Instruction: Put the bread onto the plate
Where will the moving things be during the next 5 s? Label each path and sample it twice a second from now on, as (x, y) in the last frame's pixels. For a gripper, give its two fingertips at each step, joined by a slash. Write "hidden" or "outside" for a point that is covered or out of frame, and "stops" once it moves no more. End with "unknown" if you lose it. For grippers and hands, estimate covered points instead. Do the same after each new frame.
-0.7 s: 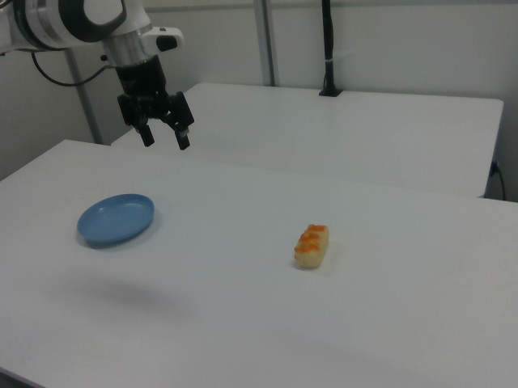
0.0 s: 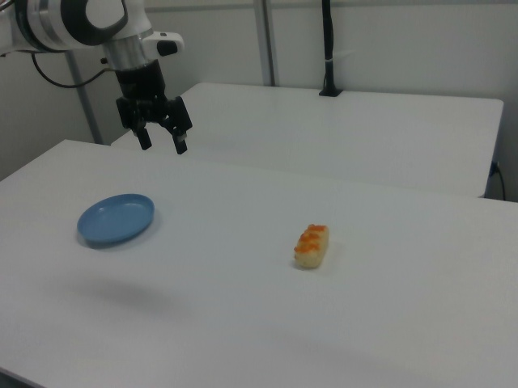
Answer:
golden bread roll: (312, 246) (312, 246) (312, 246) (312, 246) (310, 244) (308, 240) (295, 233) (209, 204) (162, 201) (133, 211) (113, 217)
gripper: (182, 152)/(149, 149) (204, 159)/(172, 154) (262, 191)/(229, 185) (312, 228)/(277, 224) (326, 246)/(291, 241) (325, 251)/(298, 248) (308, 234)/(294, 232) (221, 199)/(209, 198) (153, 205)/(142, 203) (122, 209)/(109, 208) (129, 215)/(103, 213)

